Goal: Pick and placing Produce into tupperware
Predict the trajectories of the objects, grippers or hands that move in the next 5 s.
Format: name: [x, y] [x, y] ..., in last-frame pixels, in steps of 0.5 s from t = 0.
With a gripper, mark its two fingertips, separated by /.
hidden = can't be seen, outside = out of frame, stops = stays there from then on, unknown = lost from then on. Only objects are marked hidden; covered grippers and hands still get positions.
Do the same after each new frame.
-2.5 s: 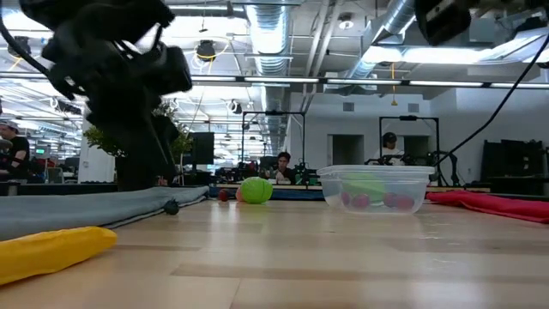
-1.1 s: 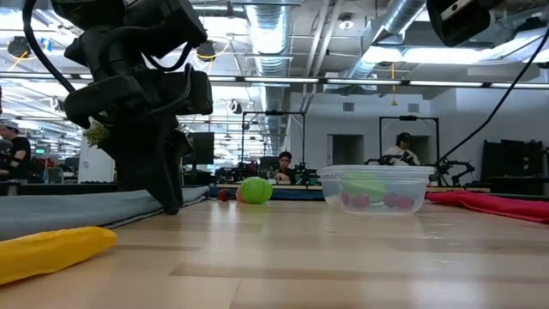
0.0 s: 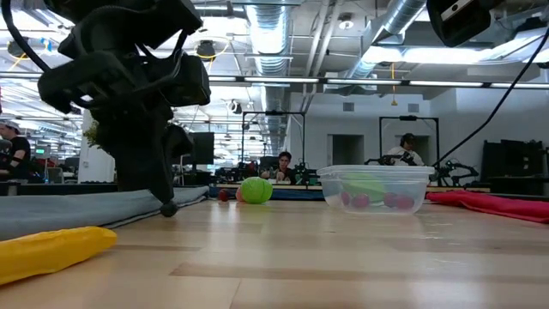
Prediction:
small dark blue berry: [169, 209] [174, 209] [180, 208] [182, 208] [183, 208] [208, 182] hidden hidden hidden hidden hidden
robot's left gripper: [168, 203]/[168, 203] [173, 206]/[163, 205] [183, 218]/[173, 219] [179, 224]/[174, 226] [180, 224]/[177, 226] [214, 188]/[212, 189] [290, 122]/[289, 121] [321, 85]/[321, 83] [330, 78]/[330, 76] [343, 116]/[344, 114] [347, 131]/[348, 128]
robot's right gripper: outside outside outside outside outside outside outside outside [482, 26]/[466, 36] [456, 57]/[445, 67] [457, 66]/[447, 76]

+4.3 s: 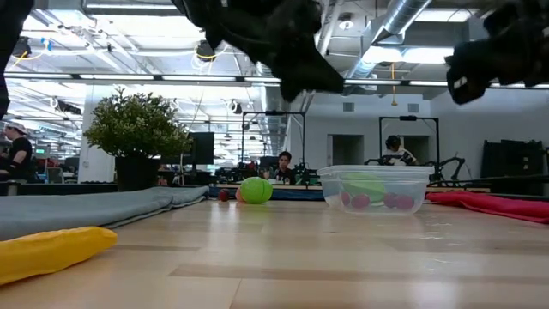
robot's left gripper: [342, 88]/[343, 86] [343, 124]/[345, 121] [364, 149]/[369, 141] [369, 138]/[375, 116] [311, 14]/outside [218, 48]/[218, 31] [178, 126]/[178, 124] [140, 159]/[133, 164] [140, 159]/[133, 164] [146, 155]/[145, 156] [178, 126]/[183, 114]
robot's right gripper: [455, 53]/[444, 61] [457, 65]/[447, 75] [458, 70]/[448, 80] [458, 71]/[448, 81] stops

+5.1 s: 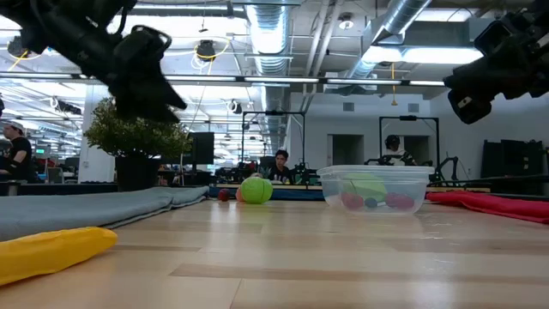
robot's left gripper: [181, 121]/[186, 108] [186, 109]/[192, 97] [188, 112]/[191, 90] [189, 140]/[194, 117] [139, 138]/[158, 108] [148, 137]/[174, 102] [133, 148]/[197, 102] [136, 176]/[235, 130] [85, 168]/[151, 143] outside/[71, 227] outside/[57, 298]
robot's right gripper: [455, 73]/[445, 82] [436, 64]/[430, 74] [435, 59]/[429, 68] [432, 71]/[426, 80] [426, 97]/[421, 105] [425, 105]/[421, 113] [427, 110]/[423, 118] [429, 114]/[425, 122] [430, 118]/[426, 125] [432, 121]/[428, 128] [432, 122]/[429, 130]

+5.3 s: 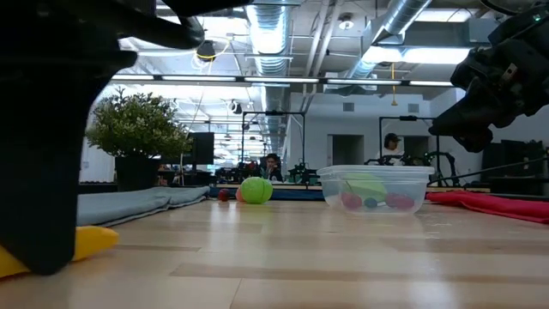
yellow toy corn: [47, 251] [137, 175] [298, 111] [364, 96] [365, 114] [360, 157] [375, 200] stops
robot's left gripper: [28, 274]/[64, 276] [157, 188]/[168, 187] [332, 87]/[339, 85] [371, 106]/[374, 105] [369, 119]/[372, 118] [350, 131]/[366, 130] [344, 113]/[366, 114] [398, 20]/[426, 7] outside outside outside

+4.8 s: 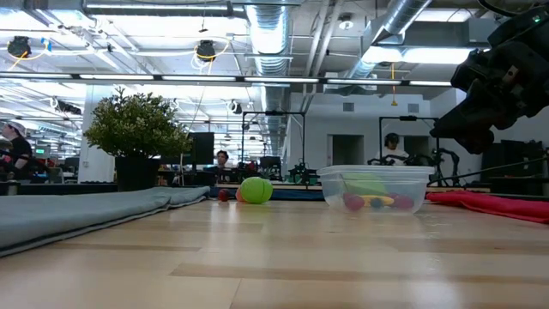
robot's left gripper: outside outside outside outside outside [102, 48]/[108, 38] outside outside outside outside outside

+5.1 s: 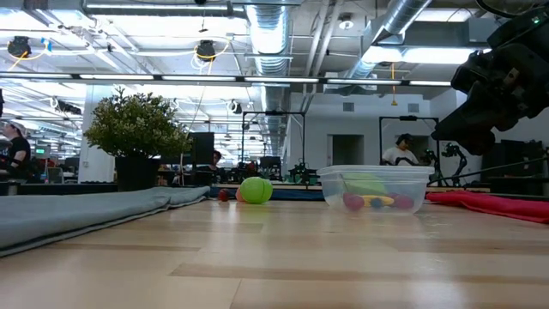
round green toy cabbage: [256, 191] [256, 191] [256, 191] [256, 191] [256, 191] [256, 191] [258, 191] [270, 187] [281, 186] [313, 189] [345, 193]
robot's left gripper: outside [242, 70]/[240, 68] [248, 130]/[249, 130] [244, 165]/[245, 171] [256, 164]/[261, 168] [261, 173]/[266, 177] [252, 198]/[257, 204] [266, 195]/[270, 197] [275, 189]/[279, 189] [326, 135]/[333, 126] [349, 139]/[360, 129]

